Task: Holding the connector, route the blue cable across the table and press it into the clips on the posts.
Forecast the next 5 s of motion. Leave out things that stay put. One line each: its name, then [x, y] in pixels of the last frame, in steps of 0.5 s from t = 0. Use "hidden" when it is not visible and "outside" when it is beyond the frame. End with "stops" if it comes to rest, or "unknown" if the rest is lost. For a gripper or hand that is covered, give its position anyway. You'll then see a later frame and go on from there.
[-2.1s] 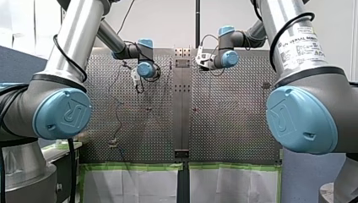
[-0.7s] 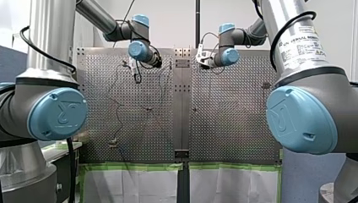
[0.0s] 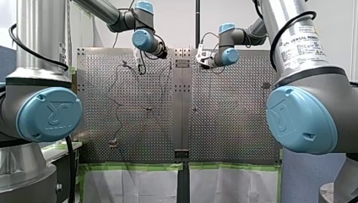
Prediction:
robot's left gripper: [166, 52] [176, 53] [181, 57] [183, 66] [183, 65] [184, 67] [183, 66] [183, 69] [180, 65] [183, 73] [182, 84]
robot's right gripper: [202, 65] [202, 65] [202, 65] [202, 65] [202, 65] [202, 65] [202, 65] [202, 66] [201, 73] [204, 79] [208, 89]

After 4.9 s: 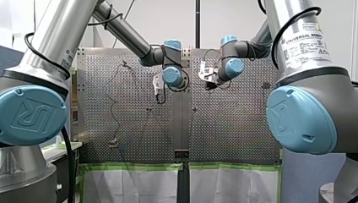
robot's left gripper: [182, 81] [183, 99] [182, 112] [184, 107] [187, 110] [189, 113] [189, 112] [189, 109] [187, 105] [185, 107] [185, 107]
robot's right gripper: [208, 86] [209, 98] [209, 101] [212, 106] [215, 112] [218, 109] [221, 110] [221, 109] [223, 108] [224, 108] [227, 108]

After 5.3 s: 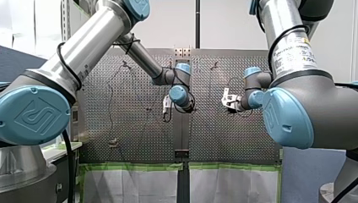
robot's left gripper: [192, 107] [199, 107] [202, 101] [206, 109] [207, 112] [207, 110] [208, 107] [209, 111] [210, 111] [209, 111] [210, 108]

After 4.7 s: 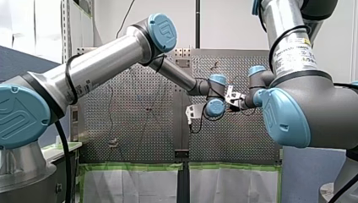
blue cable with connector: [154, 99] [155, 98] [156, 96] [158, 94] [159, 92] stops
robot's left gripper: [208, 111] [212, 104] [210, 91] [209, 84] [207, 76] [205, 69] [202, 68] [205, 66] [206, 76] [206, 78] [211, 66]
robot's right gripper: [230, 108] [230, 99] [228, 83] [228, 66] [229, 61] [230, 59] [230, 62] stops

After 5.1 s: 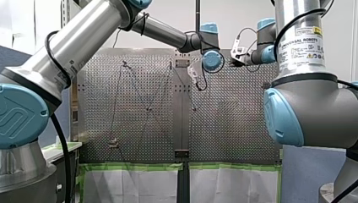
robot's left gripper: [212, 63] [207, 53] [197, 43] [186, 35] [182, 24] [185, 33] [180, 44] [177, 58] [173, 72] [167, 86] [163, 93]

